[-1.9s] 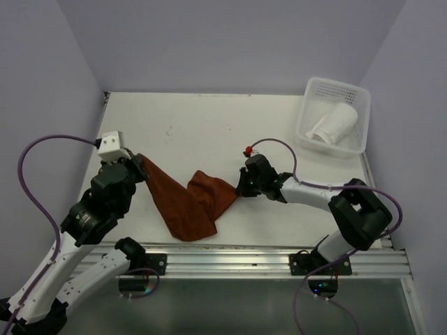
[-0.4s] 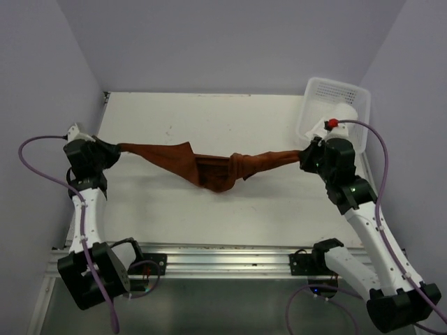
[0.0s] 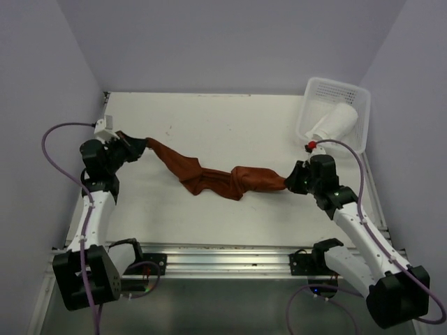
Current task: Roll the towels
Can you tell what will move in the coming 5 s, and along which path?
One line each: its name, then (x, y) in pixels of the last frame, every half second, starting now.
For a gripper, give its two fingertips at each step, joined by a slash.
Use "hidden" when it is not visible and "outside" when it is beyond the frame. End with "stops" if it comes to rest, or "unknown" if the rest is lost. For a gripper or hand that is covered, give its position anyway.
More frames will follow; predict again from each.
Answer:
rust brown towel: (215, 176) (226, 180) (228, 181) (228, 181) (227, 181) (226, 194) (227, 195) (225, 194) (216, 190) (202, 181) (196, 177)
robot's left gripper: (147, 140)/(147, 140) (177, 143)/(177, 143) (174, 145)/(174, 145) (170, 146)/(170, 146) (169, 146)/(169, 146) (166, 147)/(166, 147) (165, 147)/(165, 147) (163, 145)/(163, 145) (159, 141)/(159, 141) (146, 127)/(146, 127) (139, 119)/(139, 119)
robot's right gripper: (285, 181)/(286, 182) (272, 193)/(280, 194) (270, 175)/(278, 176) (234, 174)/(244, 173) (248, 170)/(248, 170) (270, 206)/(278, 206) (256, 188)/(265, 186) (235, 187)/(242, 184) (231, 184)/(237, 181) (227, 187)/(232, 185) (230, 188)/(238, 184)

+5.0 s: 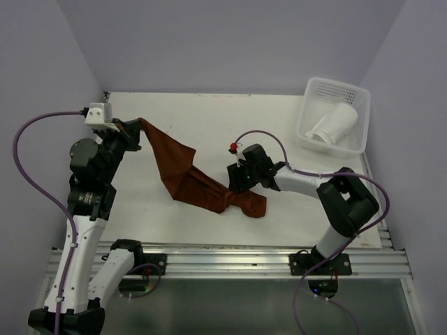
rust brown towel: (196, 177) (190, 176) (188, 178) (186, 200) (184, 201) (185, 201) (185, 201) (185, 201) (187, 199) (191, 194) (194, 189)
robot's left gripper: (139, 119)/(139, 119) (128, 117)/(128, 117) (122, 120)/(122, 120) (122, 120)/(122, 120) (127, 121)/(127, 121) stops
robot's right gripper: (230, 188)/(238, 184) (239, 187)/(239, 187) (255, 187)/(255, 187) (243, 243)/(249, 234) (225, 211)/(234, 203) (213, 210)/(219, 204) (213, 199)/(214, 198) (209, 203)/(214, 198) (216, 204)/(216, 204) (211, 174)/(211, 174) (213, 169)/(213, 169)

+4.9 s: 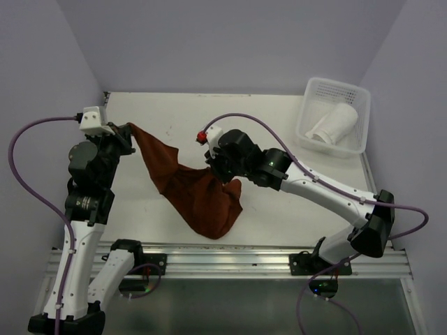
rust brown towel: (194, 188) (193, 189) (187, 192) (185, 193) (185, 194) (187, 195) (189, 195) (192, 196) (194, 198) (194, 198) (216, 182)
robot's left gripper: (128, 124)/(128, 124) (128, 124)/(128, 124) (129, 124)/(129, 124) (129, 126)/(129, 126) (130, 127)/(130, 127) (131, 130)/(131, 130) (134, 132)/(134, 132) (151, 145)/(151, 145) (153, 147)/(153, 147) (153, 147)/(153, 147) (147, 136)/(147, 136)
robot's right gripper: (212, 170)/(212, 170) (215, 177)/(215, 177) (189, 208)/(189, 208) (188, 226)/(194, 218) (214, 195)/(223, 190) (226, 212)/(226, 212) (243, 197)/(243, 197) (254, 211)/(257, 209) (248, 202)/(259, 200) (251, 203)/(251, 203) (272, 156)/(272, 156)

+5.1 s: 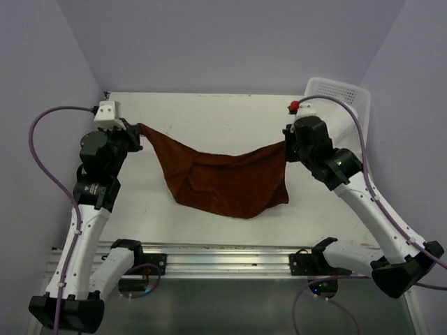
rust brown towel: (222, 177) (239, 165) (253, 181) (250, 185) (246, 186) (246, 186) (248, 186) (260, 182) (269, 181) stops
robot's left gripper: (138, 125)/(138, 125) (144, 126)/(144, 126) (193, 165)/(196, 174) (180, 159)/(199, 172) (172, 179)/(187, 181) (184, 177)/(193, 179) (181, 191)/(188, 193) (207, 164)/(207, 164) (188, 150)/(209, 157) (194, 165)/(206, 171) (197, 176)/(204, 182)
robot's right gripper: (285, 146)/(285, 146) (301, 132)/(301, 132) (294, 143)/(294, 143) (291, 150)/(291, 150) (286, 156)/(286, 156) (285, 158)/(285, 158) (288, 156)/(288, 156) (301, 152)/(301, 152) stops

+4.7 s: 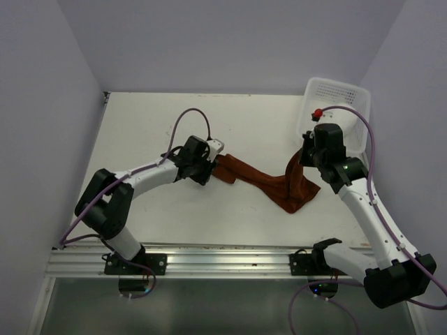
rust brown towel: (269, 181) (268, 181) (268, 181) (264, 178) (245, 163) (227, 151) (219, 151) (211, 160) (209, 161) (211, 159) (213, 159)
robot's left gripper: (199, 173)/(208, 179) (198, 173)/(205, 178) (196, 172)/(202, 177) (189, 165)/(189, 165) (158, 134)/(158, 134) (127, 128)/(127, 128) (114, 116)/(114, 116) (98, 120)/(98, 120) (116, 122)/(116, 122) (129, 117)/(129, 117) (132, 129)/(132, 129)
robot's right gripper: (301, 153)/(301, 153) (300, 155)/(300, 155) (299, 155)/(299, 155) (301, 155)/(301, 155) (312, 139)/(312, 139) (323, 127)/(323, 127) (330, 136)/(330, 136) (326, 149)/(326, 149) (303, 141)/(303, 141) (297, 127)/(297, 127) (296, 142)/(296, 142)

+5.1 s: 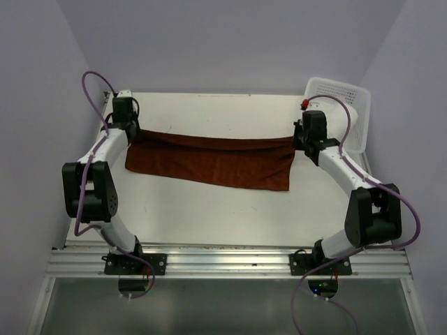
rust brown towel: (213, 161) (213, 163) (212, 165) (209, 166) stops
robot's left gripper: (131, 131)/(131, 131) (130, 137)/(130, 137) (126, 141)/(126, 141) (124, 145)/(124, 145) (124, 149)/(124, 149) (121, 150)/(122, 150) (117, 150)/(125, 148) (128, 144)/(138, 141) (132, 143)/(143, 141) stops
robot's right gripper: (297, 141)/(297, 141) (298, 149)/(298, 149) (297, 158)/(297, 158) (293, 167)/(293, 167) (293, 173)/(293, 173) (288, 173)/(297, 173) (288, 172)/(297, 173) (280, 166)/(290, 166) (282, 170)/(282, 170) (284, 174)/(284, 174) (286, 179)/(286, 179)

